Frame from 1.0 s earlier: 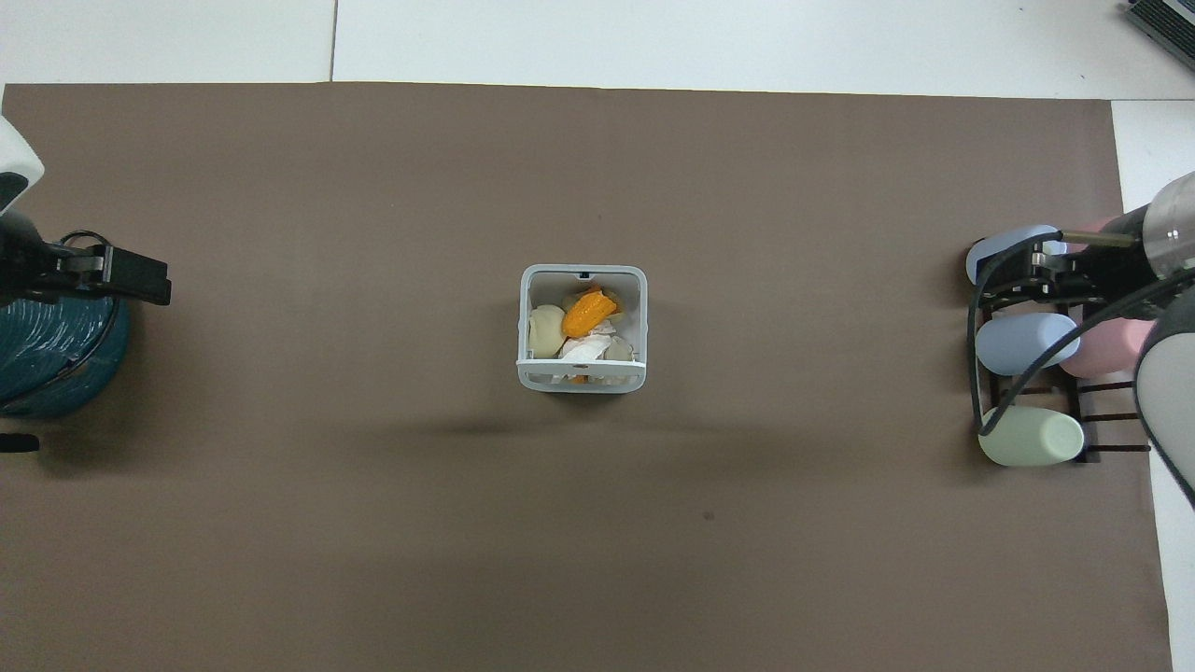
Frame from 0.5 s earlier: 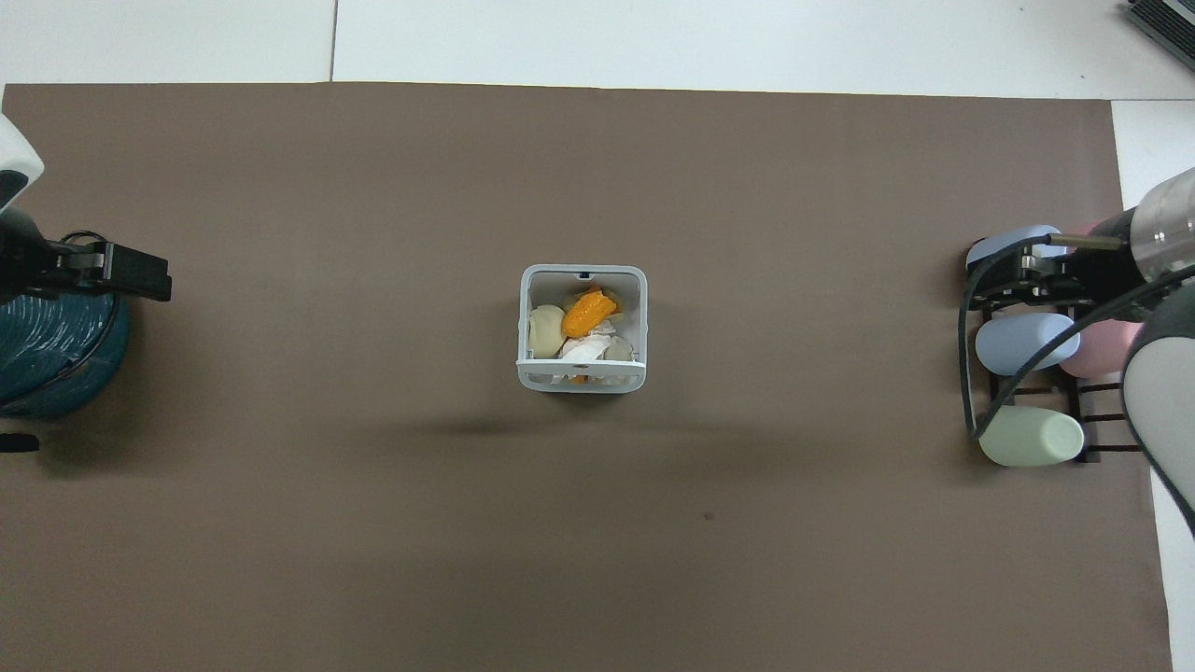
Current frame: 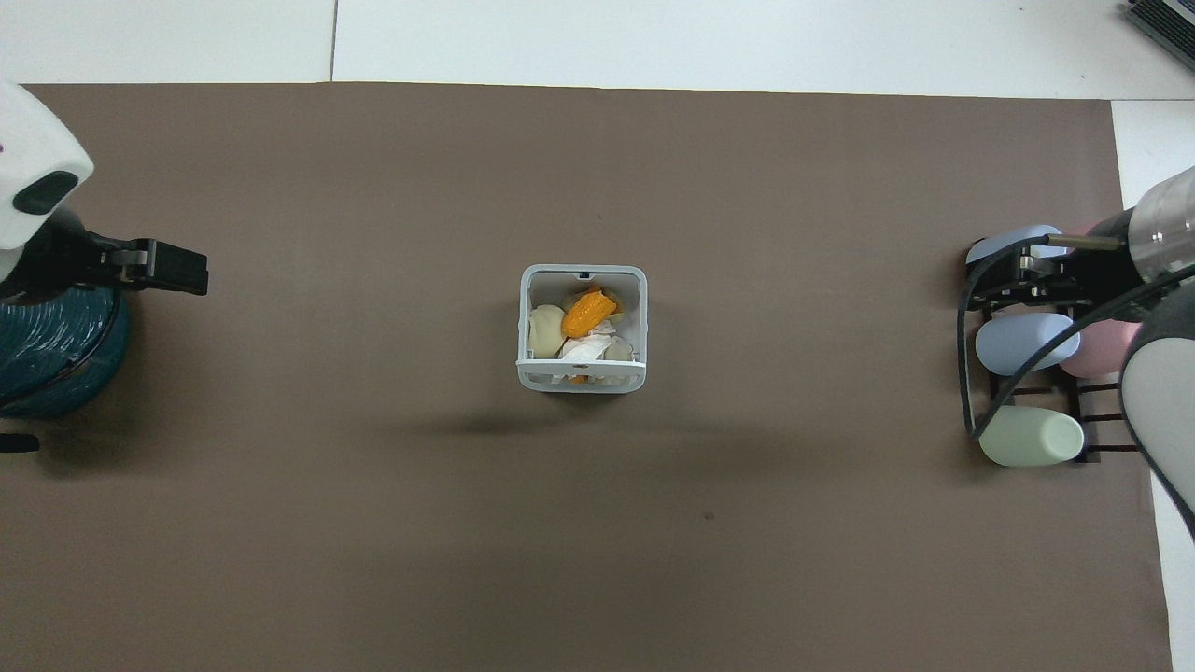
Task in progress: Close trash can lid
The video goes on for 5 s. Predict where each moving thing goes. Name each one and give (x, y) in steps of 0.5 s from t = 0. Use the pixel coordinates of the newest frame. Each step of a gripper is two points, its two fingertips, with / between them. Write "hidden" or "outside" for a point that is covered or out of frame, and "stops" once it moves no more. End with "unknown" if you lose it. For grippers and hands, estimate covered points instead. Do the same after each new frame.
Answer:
white trash can lid: (583, 370) (583, 370) (583, 369) (583, 341) (583, 328) stops
robot's left gripper: (202, 280)/(97, 277) (403, 352)/(343, 351) (514, 429)/(485, 428) (557, 343)/(530, 347) (563, 299)/(538, 304) (579, 280)/(557, 285) (581, 275)/(575, 277) (580, 275)/(579, 275) (583, 269)/(583, 269) (583, 264)/(583, 264) (480, 223)/(480, 223)

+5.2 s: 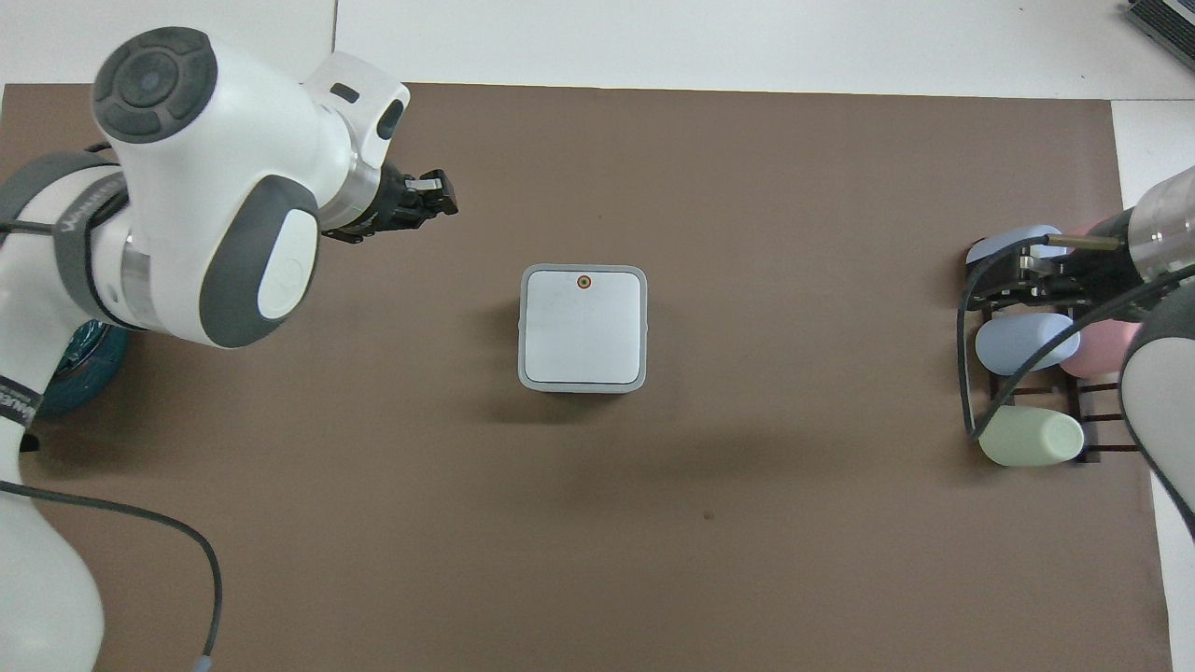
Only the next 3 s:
robot's left gripper: (422, 219)/(422, 219) (227, 225)/(227, 225) (99, 263)/(85, 262) (121, 250)/(28, 247) (98, 248)/outside (98, 251)/outside (109, 273)/(2, 267)

